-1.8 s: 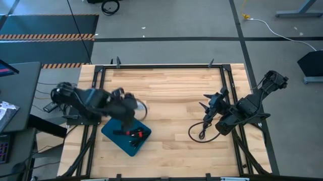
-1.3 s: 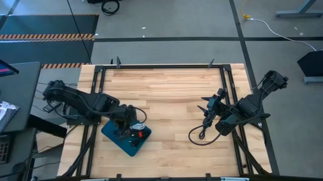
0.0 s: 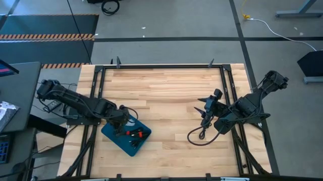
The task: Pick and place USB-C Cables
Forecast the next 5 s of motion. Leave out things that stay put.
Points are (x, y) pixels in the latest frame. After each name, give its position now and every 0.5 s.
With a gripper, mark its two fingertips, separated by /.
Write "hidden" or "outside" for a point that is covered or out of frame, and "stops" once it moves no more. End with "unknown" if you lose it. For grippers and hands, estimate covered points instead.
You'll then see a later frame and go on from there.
thin black coiled cable: (205, 130) (205, 130) (205, 130) (205, 130) (205, 130) hidden hidden hidden hidden hidden (178, 125)
robot's left gripper: (122, 125)/(122, 127) (122, 123)/(124, 128) (145, 116)/(145, 123) (162, 101)/(163, 107) (169, 92)/(169, 98) (166, 88)/(166, 93) (165, 88)/(166, 94) (166, 90)/(166, 96) (166, 90)/(166, 96) (159, 91)/(159, 97) (154, 99)/(153, 105)
robot's right gripper: (194, 107)/(198, 99) (194, 108)/(198, 100) (194, 111)/(197, 103) (199, 122)/(200, 114) (206, 132)/(206, 125) (208, 134)/(204, 128) (208, 133)/(204, 127) (207, 131)/(203, 126) (204, 132)/(202, 129) (195, 132)/(195, 131) (174, 126)/(174, 125)

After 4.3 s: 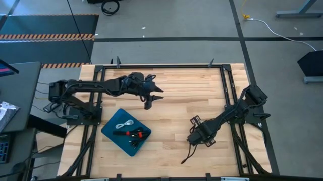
thin black coiled cable: hidden (182, 132) (171, 115) (169, 110) (168, 108) (168, 105) (167, 105) (164, 102) (151, 107) (139, 114) hidden
robot's left gripper: (163, 92)/(163, 97) (154, 95)/(153, 101) (157, 101)/(156, 108) (160, 108)/(158, 114) (165, 105)/(163, 113) (166, 103)/(164, 113) (165, 103)/(165, 107) (163, 102)/(163, 104) (153, 103)/(153, 104) (130, 116)/(130, 118) (117, 118)/(117, 119)
robot's right gripper: (200, 132)/(200, 131) (182, 131)/(182, 130) (171, 114)/(171, 114) (169, 110)/(169, 109) (169, 108)/(169, 108) (168, 106)/(168, 105) (168, 106)/(168, 105) (169, 109)/(169, 104) (188, 116)/(188, 109) (184, 114)/(184, 108) (183, 114)/(183, 108)

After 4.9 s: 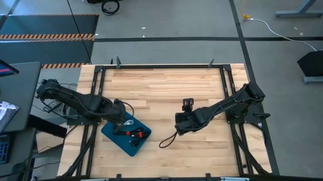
white coiled cable: (125, 124) (124, 126) (125, 126) (125, 126) (125, 125) (125, 125) (125, 125) (125, 125) (125, 125) (126, 125) (131, 123)
thin black coiled cable: hidden hidden hidden hidden hidden hidden hidden hidden (118, 124) (119, 124) (125, 122)
blue plastic bin: (126, 132) (126, 132) (126, 132) (126, 132) (126, 132) (126, 132) (126, 132) (126, 132) (126, 132) (127, 132) (135, 130)
long black cable with red strap: (128, 132) (128, 135) (128, 135) (128, 135) (128, 135) (128, 135) (128, 135) (128, 135) (128, 135) (129, 134) (136, 132)
thick black cable bundle with red strap: (139, 138) (139, 138) (139, 138) (139, 138) (139, 138) (139, 138) (139, 138) (139, 138) (139, 138) (141, 137) (148, 133)
robot's left gripper: (119, 118)/(119, 119) (120, 123)/(122, 126) (121, 126)/(124, 132) (124, 122)/(126, 129) (121, 124)/(123, 130) (123, 119)/(124, 125) (117, 126)/(118, 131) (127, 108)/(129, 114) (127, 103)/(130, 108) (128, 95)/(132, 100) (129, 93)/(133, 98)
robot's right gripper: (183, 114)/(183, 108) (183, 114)/(183, 108) (183, 114)/(183, 108) (184, 119)/(184, 113) (175, 129)/(175, 123) (158, 125)/(159, 119) (146, 127)/(147, 121) (147, 127)/(148, 122) (147, 126)/(148, 121) (147, 128)/(148, 123) (154, 123)/(154, 119)

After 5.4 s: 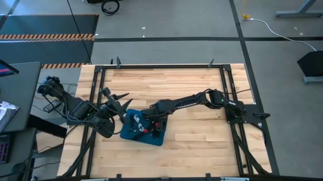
white coiled cable: (138, 123) (144, 116) (149, 109) (154, 103) stops
thin black coiled cable: (133, 123) (138, 116) (144, 109) (148, 104) stops
blue plastic bin: (144, 128) (149, 120) (155, 112) (160, 106) stops
long black cable with red strap: (145, 130) (151, 123) (156, 115) (161, 109) stops
thick black cable bundle with red strap: (157, 129) (162, 121) (167, 113) (171, 106) stops
robot's right gripper: (161, 117)/(161, 117) (169, 111)/(169, 110) (171, 102)/(171, 101) (175, 95)/(175, 95) (175, 93)/(175, 93) (175, 92)/(175, 92) (175, 92)/(175, 92) (174, 93)/(174, 92) (175, 94)/(175, 91) (171, 88)/(171, 83) (181, 93)/(181, 88)

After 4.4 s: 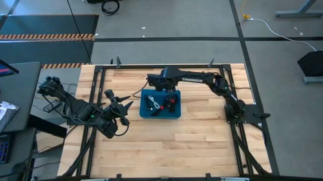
robot's left gripper: (131, 96)/(133, 101) (131, 96)/(134, 101) (150, 104)/(151, 110) (135, 95)/(137, 99) (132, 99)/(133, 102) (138, 102)/(139, 105) (140, 106)/(141, 110) (135, 103)/(136, 107) (132, 102)/(133, 106) (147, 92)/(147, 97) (146, 99)/(146, 99)
robot's right gripper: (172, 89)/(172, 84) (178, 92)/(179, 87) (190, 100)/(190, 95) (196, 110)/(196, 106) (192, 103)/(193, 99) (187, 105)/(187, 101) (185, 106)/(185, 102) (185, 106)/(185, 102) (187, 102)/(188, 98) (181, 98)/(181, 94) (197, 94)/(197, 94)

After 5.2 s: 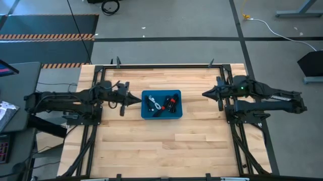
robot's left gripper: (142, 101)/(142, 101) (134, 101)/(134, 101) (132, 102)/(132, 102) (132, 103)/(132, 103) (132, 104)/(132, 104) (132, 101)/(132, 101) (132, 104)/(132, 104) (126, 103)/(126, 103) (127, 107)/(127, 107) stops
robot's right gripper: (201, 95)/(201, 95) (204, 95)/(204, 95) (200, 102)/(200, 102) (201, 102)/(201, 102) (201, 104)/(201, 104) stops

